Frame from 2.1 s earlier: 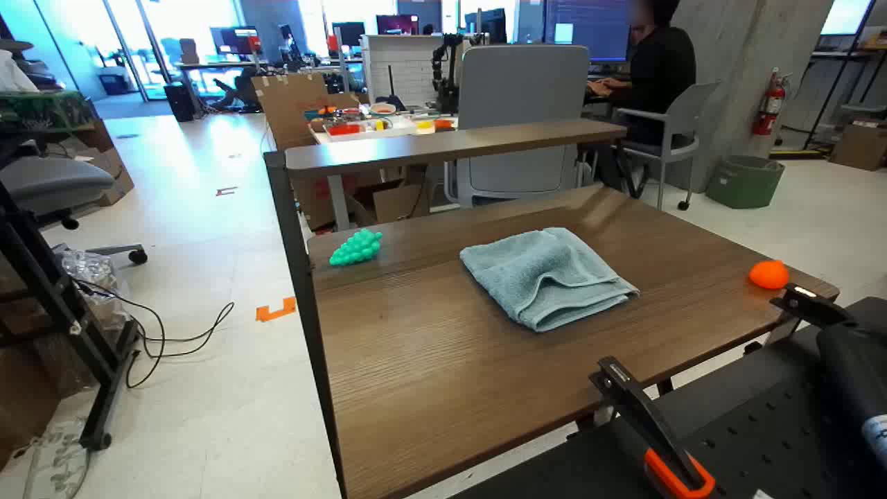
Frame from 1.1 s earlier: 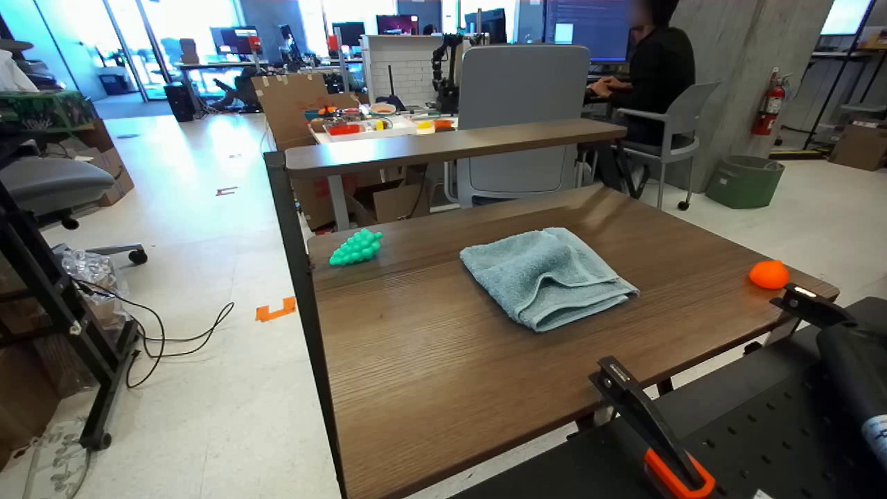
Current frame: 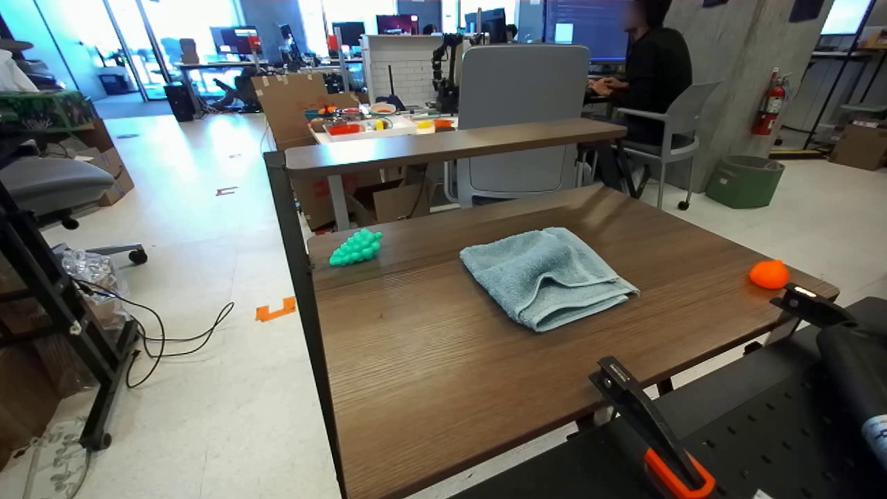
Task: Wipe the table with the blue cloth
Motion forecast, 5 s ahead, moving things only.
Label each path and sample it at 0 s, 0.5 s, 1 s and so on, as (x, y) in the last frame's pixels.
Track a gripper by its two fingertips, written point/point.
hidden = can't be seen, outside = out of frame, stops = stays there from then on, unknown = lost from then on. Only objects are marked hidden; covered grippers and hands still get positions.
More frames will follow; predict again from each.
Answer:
blue cloth: (546, 277) (546, 277) (546, 277) (546, 277) (546, 277) (546, 277) (537, 281) (524, 286) (510, 292) (497, 323) (484, 358)
gripper: (803, 20)/(722, 8) (750, 141)/(669, 140) (682, 195)/(610, 195) (633, 219)/(566, 224) (630, 223)/(563, 228) (592, 248)/(527, 246) (571, 276)/(510, 273) (568, 278)/(508, 275) (541, 298)/(480, 298) (493, 317)/(427, 324) (521, 347)/(448, 363)

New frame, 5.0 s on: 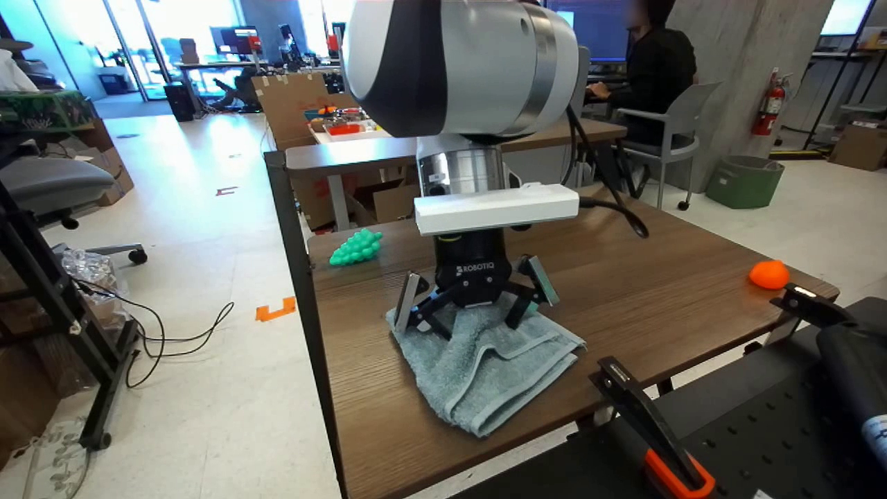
blue cloth: (484, 358) (545, 323) (611, 267) (635, 235) (633, 222) (619, 214) (606, 205) (570, 211) (487, 246) (435, 278) (447, 301)
green toy grapes: (356, 248) (356, 248) (356, 248) (356, 248) (356, 248) (356, 248) (356, 248) (356, 248) (353, 249) (337, 280) (298, 358)
gripper: (521, 347)/(448, 363) (577, 323)/(508, 332) (642, 280)/(579, 275) (660, 255)/(607, 241) (657, 243)/(611, 226) (650, 233)/(609, 215) (636, 227)/(601, 204) (607, 218)/(575, 190) (525, 245)/(485, 216) (444, 308)/(384, 280) (499, 300)/(432, 287)

